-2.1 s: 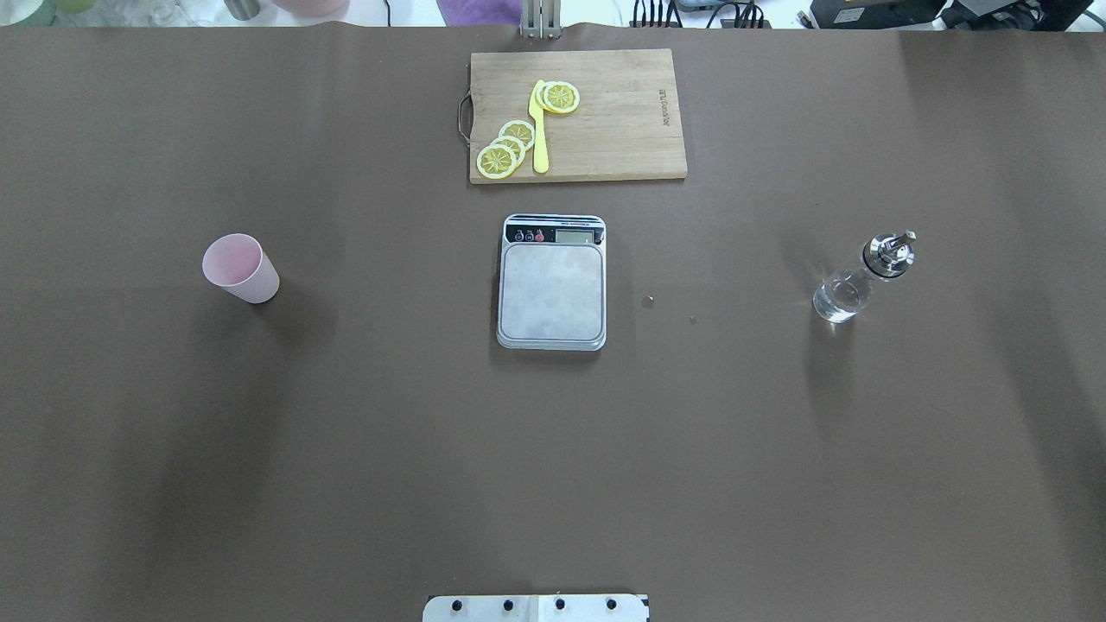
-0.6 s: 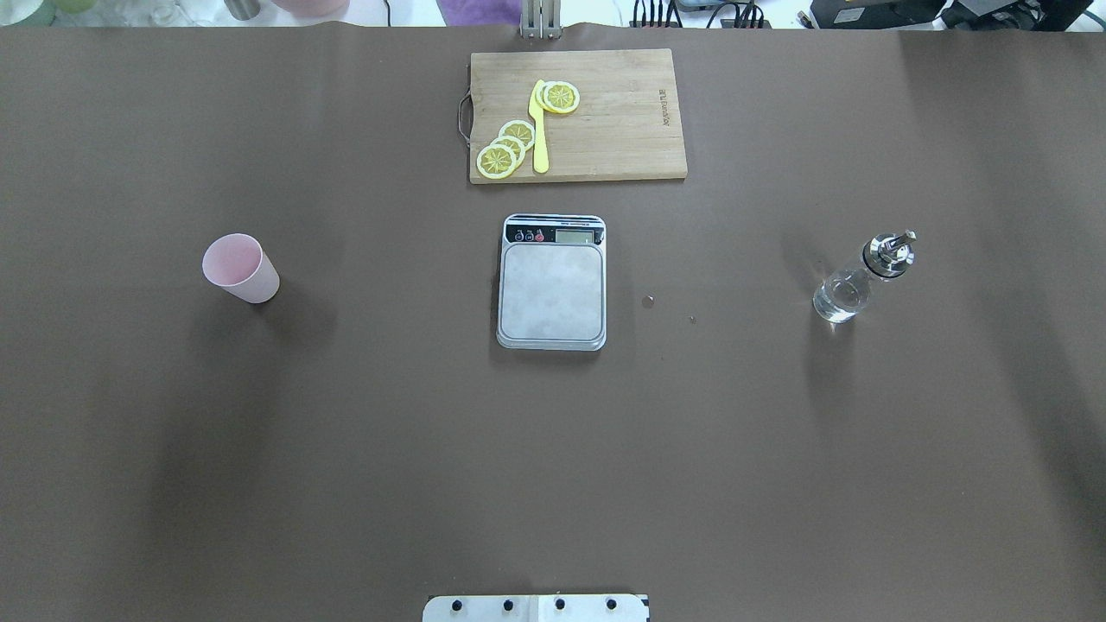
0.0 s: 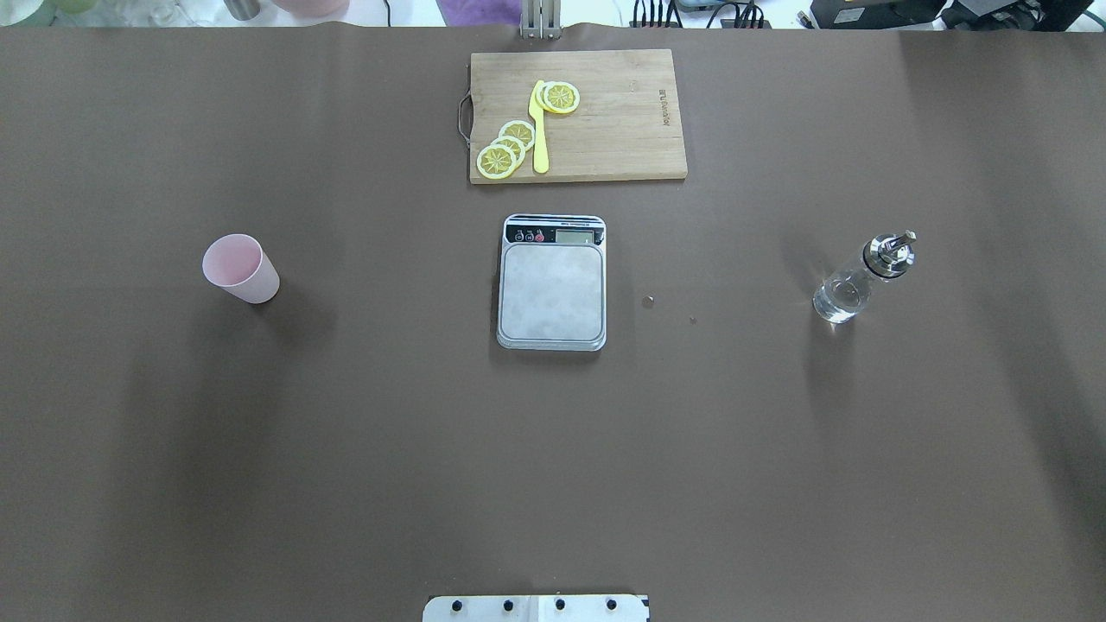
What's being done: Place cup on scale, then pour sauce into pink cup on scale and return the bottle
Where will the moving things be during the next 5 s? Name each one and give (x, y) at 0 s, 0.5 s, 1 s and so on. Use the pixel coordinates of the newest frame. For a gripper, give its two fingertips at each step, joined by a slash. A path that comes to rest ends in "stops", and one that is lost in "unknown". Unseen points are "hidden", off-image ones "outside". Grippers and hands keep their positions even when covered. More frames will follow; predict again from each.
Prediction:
pink plastic cup: (240, 268) (240, 268) (240, 268) (240, 268) (241, 268) (255, 259) (306, 250) (393, 248) (479, 246) (530, 250) (538, 257)
robot's left gripper: outside (69, 223)/(131, 224) (153, 247)/(205, 247) (193, 244)/(214, 244) (206, 248)/(218, 248) (214, 246)/(218, 246) (256, 216)/(257, 216) (363, 197)/(365, 197) (462, 231)/(464, 230) (496, 238)/(497, 238) (505, 247)/(506, 247)

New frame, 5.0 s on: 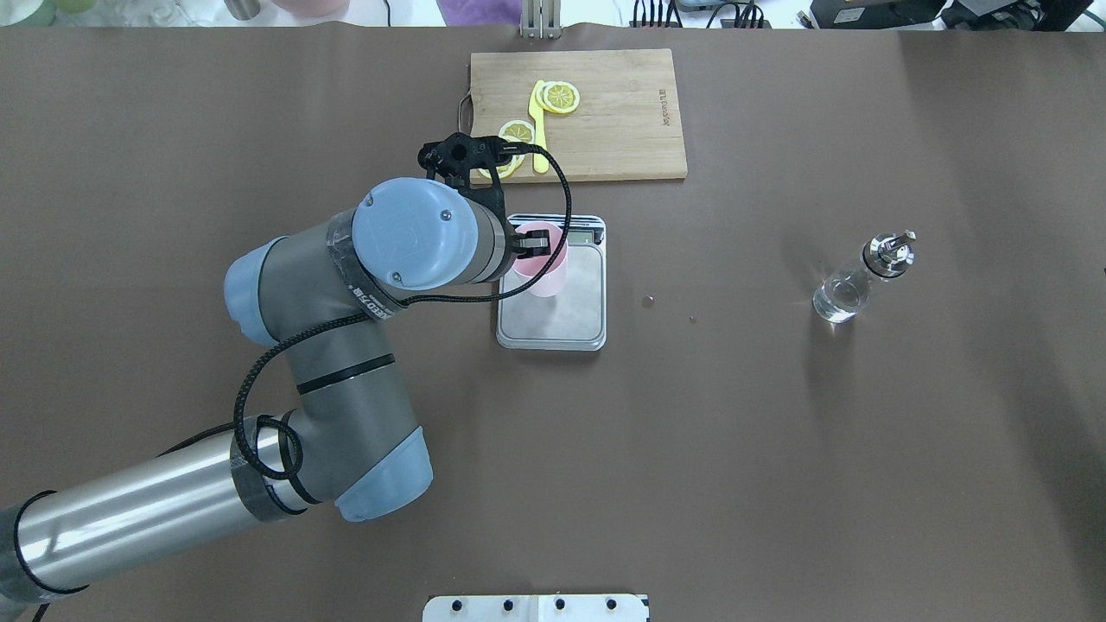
robot's left gripper: (505, 247)/(506, 247) (511, 243)/(512, 243) (516, 240)/(518, 240) (516, 240)/(518, 240) (515, 240)/(518, 240) (513, 241)/(517, 241) (513, 240)/(522, 239) (496, 235)/(538, 237) (383, 189)/(459, 199) (138, 122)/(211, 152) outside
robot's right gripper: outside outside outside outside outside outside outside outside (1086, 272)/outside (1034, 272)/(1090, 265) (967, 287)/(1026, 289)

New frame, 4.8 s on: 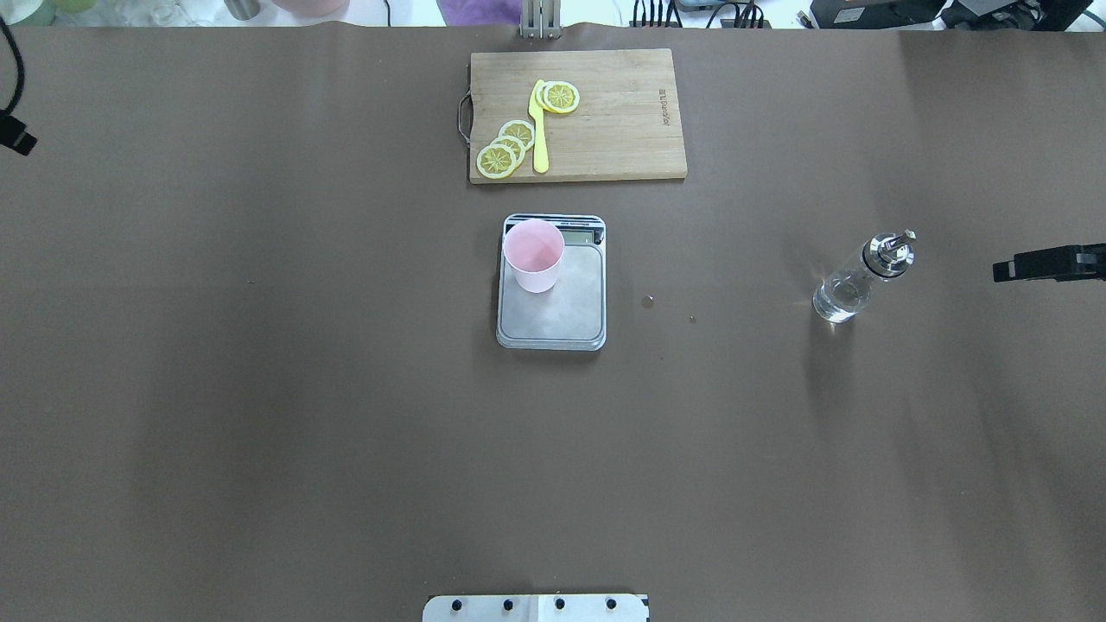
robot's left gripper: outside/(21, 143) outside outside outside stops
robot's right gripper: (995, 276)/(1053, 275) (900, 315)/(964, 318) (857, 334)/(923, 335) (852, 330)/(918, 330) (837, 331)/(904, 329) (825, 329)/(890, 328) (829, 330)/(890, 327) (832, 323)/(894, 317) (830, 306)/(894, 300) (812, 286)/(874, 280) (812, 283)/(873, 276)

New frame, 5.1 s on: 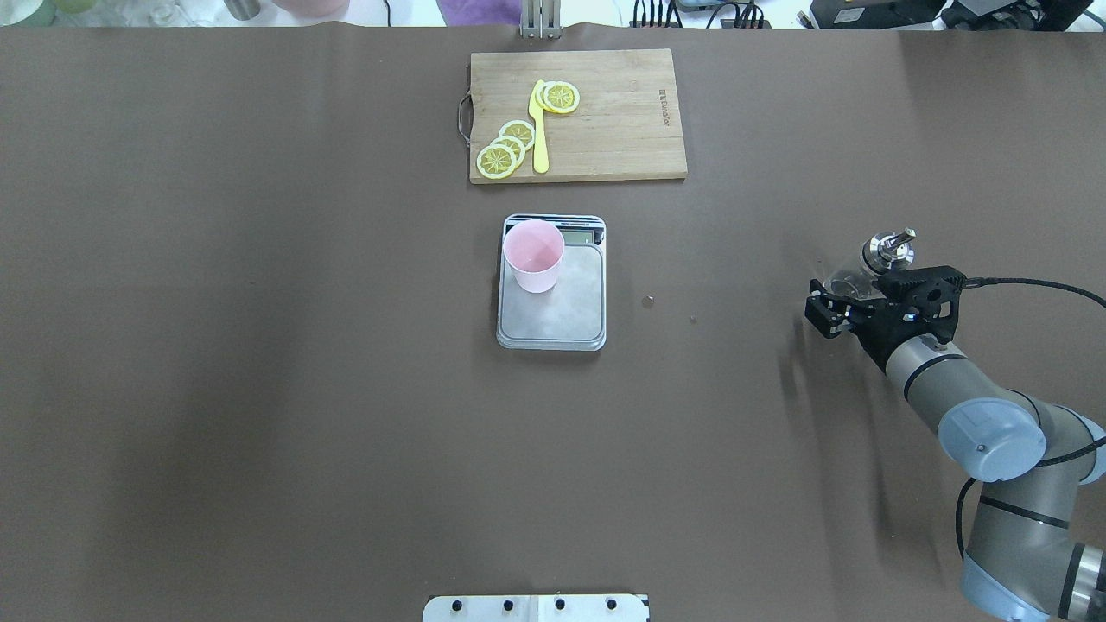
clear glass bottle with metal spout: (862, 278) (860, 279) (857, 272) (853, 258) (848, 253) (835, 245) (779, 228) (749, 227) (740, 235) (718, 250) (697, 256)
robot's right gripper: (813, 283)/(873, 276) (821, 279)/(863, 274) (814, 268)/(856, 263) (809, 259)/(853, 251) (804, 254)/(848, 247) (795, 248)/(842, 240) (762, 235)/(811, 226) (736, 235)/(785, 225) (726, 251)/(773, 238) (720, 260)/(765, 244) (698, 265)/(737, 247)

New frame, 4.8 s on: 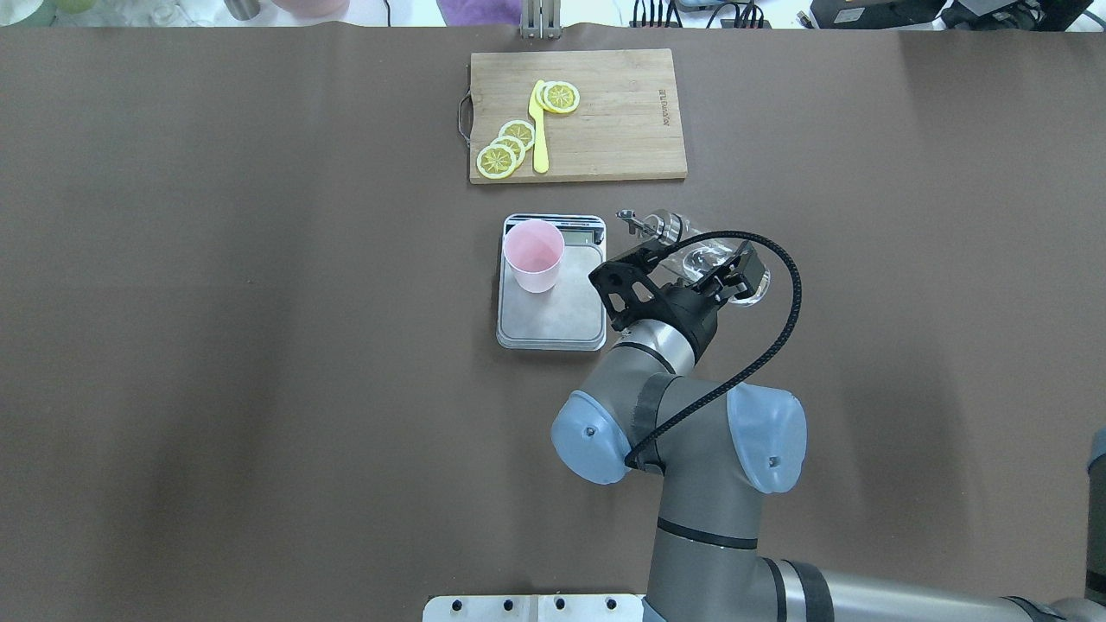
clear glass bottle with metal spout: (703, 256) (683, 256) (668, 254) (663, 247) (667, 237) (673, 231) (677, 230) (675, 229) (669, 227) (665, 230) (665, 235)
robot's right gripper: (705, 265)/(746, 248) (685, 263)/(721, 243) (680, 262)/(713, 241) (678, 255)/(708, 232) (682, 245)/(709, 220) (698, 241)/(722, 215) (702, 239)/(723, 211) (703, 237)/(723, 208) (702, 235)/(719, 206) (699, 237)/(712, 207) (697, 242)/(709, 213)

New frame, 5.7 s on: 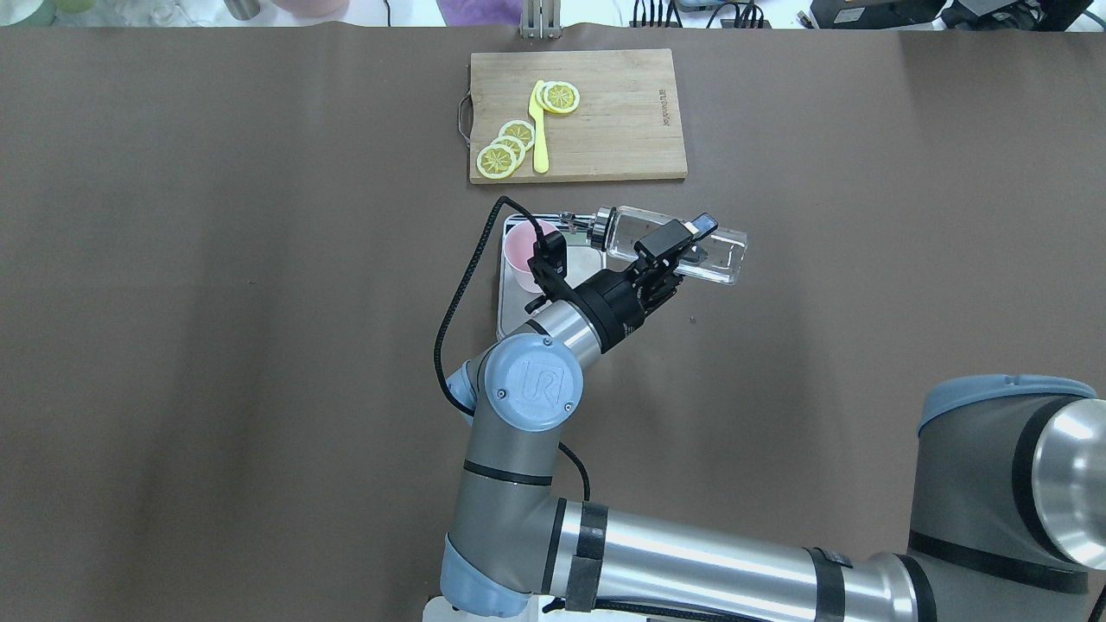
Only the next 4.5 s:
clear glass bottle with metal spout: (664, 242) (660, 240) (661, 241) (664, 242) (663, 240) (656, 237) (656, 229) (668, 215) (685, 205) (696, 200)
robot's right gripper: (701, 249)/(711, 219) (702, 246)/(711, 215) (705, 247)/(713, 216) (706, 248)/(714, 217) (705, 247)/(714, 216) (696, 243)/(708, 214) (678, 241)/(695, 214) (682, 234)/(711, 208) (688, 224)/(731, 202) (699, 216)/(748, 196)

